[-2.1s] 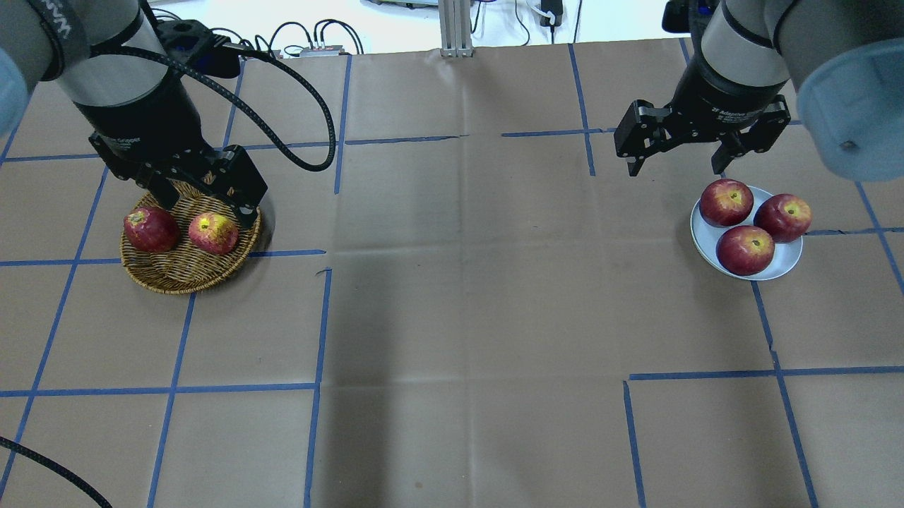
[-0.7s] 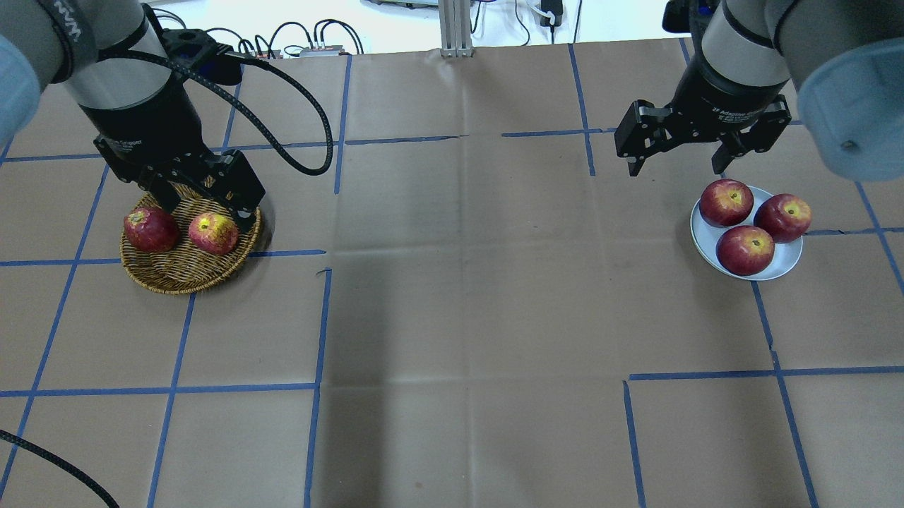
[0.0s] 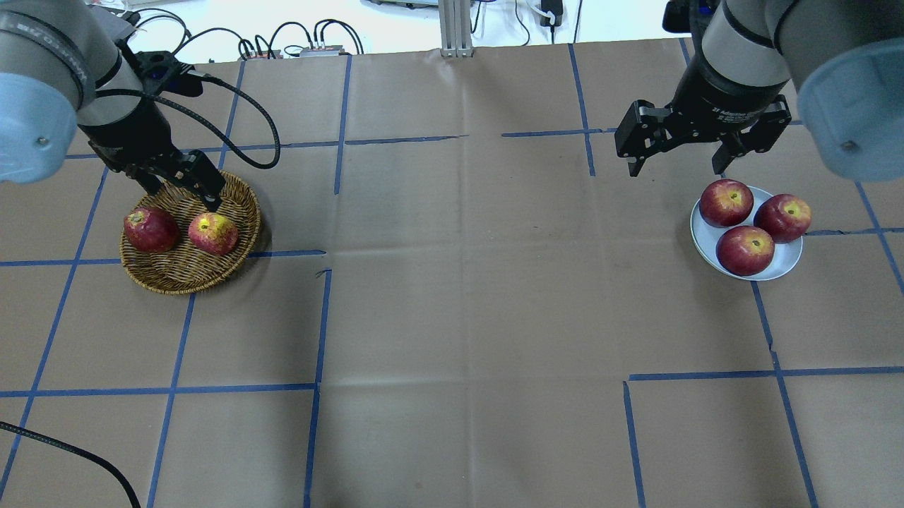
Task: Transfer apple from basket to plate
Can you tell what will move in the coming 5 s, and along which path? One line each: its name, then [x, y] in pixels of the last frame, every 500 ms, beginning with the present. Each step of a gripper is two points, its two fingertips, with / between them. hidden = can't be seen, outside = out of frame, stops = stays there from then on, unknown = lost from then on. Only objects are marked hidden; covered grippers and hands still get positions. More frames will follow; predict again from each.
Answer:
red-yellow apple: [213, 233] [213, 233] [213, 233] [213, 233] [236, 226] [291, 210] [355, 211] [429, 230] [464, 238] stops
robot's left gripper: [160, 191]/[215, 206] [172, 192]/[218, 205] [180, 213]/[221, 224] [194, 229]/[232, 239] [204, 229]/[226, 235] [249, 205]/[275, 210] [366, 214]/[395, 215] [441, 233]/[468, 234] [447, 242]/[476, 243] [434, 229]/[482, 229] [324, 195]/[385, 195]

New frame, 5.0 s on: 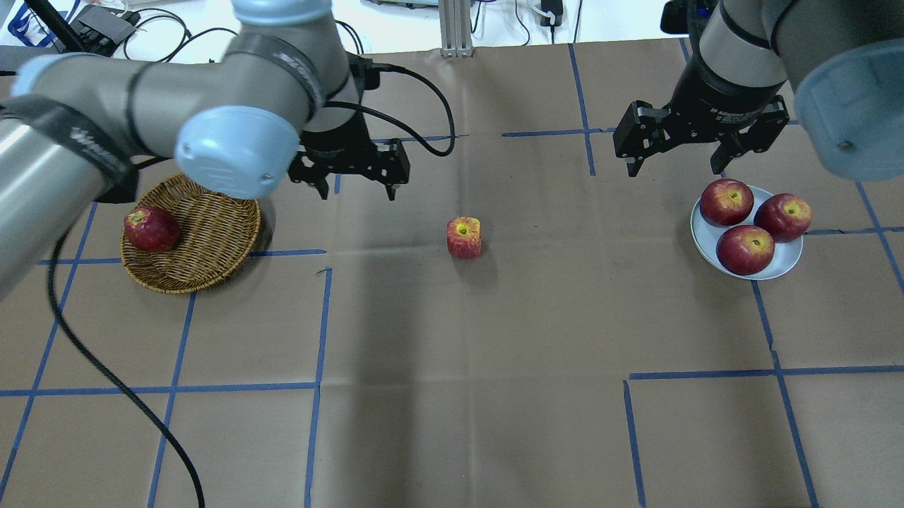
red-yellow apple: [465, 237] [465, 237] [465, 237] [465, 237] [465, 237] [465, 237] [528, 213] [613, 181] [699, 163] [789, 187] [785, 207]
robot's left gripper: [331, 195]/[391, 195] [207, 213]/[277, 220] [184, 222]/[251, 238] [187, 226]/[252, 241] [189, 234]/[255, 247] stops
robot's right gripper: [635, 169]/[712, 167] [608, 153]/[683, 153] [499, 175]/[564, 177] [448, 206]/[503, 208] [441, 224]/[491, 226] [443, 234]/[490, 235] [455, 230]/[483, 230] [519, 177]/[551, 179] [695, 159]/[731, 156] [773, 185]/[806, 181] [762, 209]/[793, 205]

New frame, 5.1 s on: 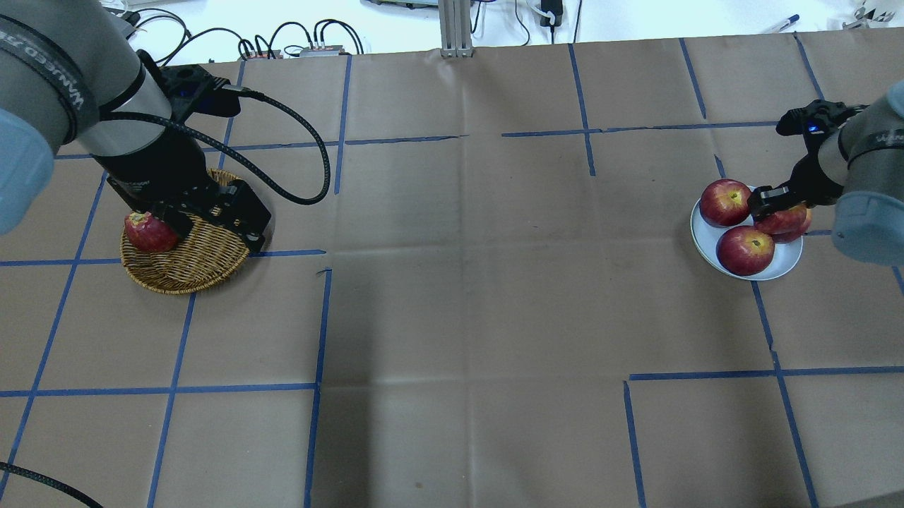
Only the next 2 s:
robot's right gripper: [759, 212]/[790, 207] [755, 206]/[800, 200] [754, 151]/[813, 143] [706, 142]/[775, 140] [649, 171]/[725, 169]

